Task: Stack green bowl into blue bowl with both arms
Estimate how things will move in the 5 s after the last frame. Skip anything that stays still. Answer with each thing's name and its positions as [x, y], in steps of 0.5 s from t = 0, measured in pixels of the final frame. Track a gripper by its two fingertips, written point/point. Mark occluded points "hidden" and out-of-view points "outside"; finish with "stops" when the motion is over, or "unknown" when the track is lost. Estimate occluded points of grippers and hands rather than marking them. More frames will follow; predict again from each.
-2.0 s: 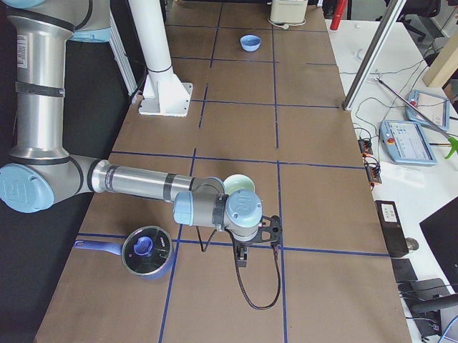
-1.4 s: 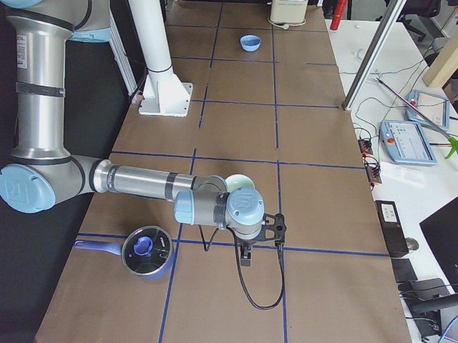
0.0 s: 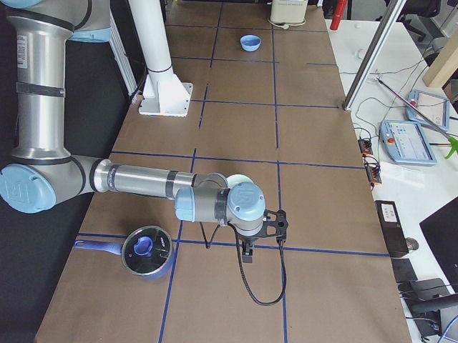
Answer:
blue bowl: [250, 43] [250, 43] [250, 43] [250, 43] [249, 44] [250, 54] [251, 68] [250, 80] [246, 92] [244, 98] [244, 98]
robot's left gripper: [254, 2]/[254, 7] [252, 23]/[253, 28] [250, 38]/[251, 43] [247, 43]/[248, 48] [247, 46]/[247, 47] [249, 45]/[249, 45] [251, 60]/[251, 61] [240, 89]/[240, 89] [239, 95]/[240, 96] [245, 77]/[249, 81] [252, 51]/[257, 55]
robot's right gripper: [250, 228]/[249, 255] [251, 227]/[249, 254] [251, 227]/[249, 254] [250, 228]/[249, 255] [250, 227]/[249, 255] [251, 227]/[249, 254] [251, 226]/[250, 253] [251, 225]/[250, 252] [251, 224]/[250, 252] [256, 218]/[256, 245] [255, 206]/[254, 232]

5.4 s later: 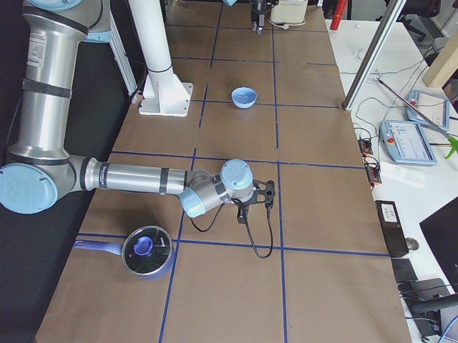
green bowl: hidden hidden [241, 184] [248, 167] [255, 150] [260, 128] [261, 100] [255, 84] [245, 86] [244, 92] [244, 96]
robot's left gripper: [252, 37]/[256, 40] [252, 27]/[255, 32] stops
robot's right gripper: [248, 194]/[245, 217] [243, 189]/[240, 210] [239, 192]/[236, 211] [238, 198]/[237, 205] [241, 186]/[241, 187] [264, 139]/[264, 140] [267, 98]/[267, 98] [250, 90]/[250, 90] [241, 95]/[241, 96] [243, 97]/[242, 98] [251, 91]/[247, 104]

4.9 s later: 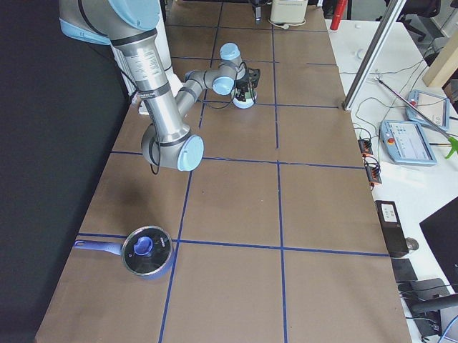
robot's left gripper: [253, 23]/[255, 30] [257, 27]/[259, 34] [257, 23]/[259, 30] [258, 9]/[258, 16] [256, 2]/[254, 8] [252, 2]/[251, 7] stops
robot's right gripper: [248, 92]/[245, 102] [261, 93]/[257, 107] [273, 125]/[276, 141] [263, 174]/[270, 194] [254, 194]/[260, 216] [255, 197]/[259, 221] [253, 204]/[255, 229] [245, 219]/[245, 245] [243, 221]/[241, 248] stops

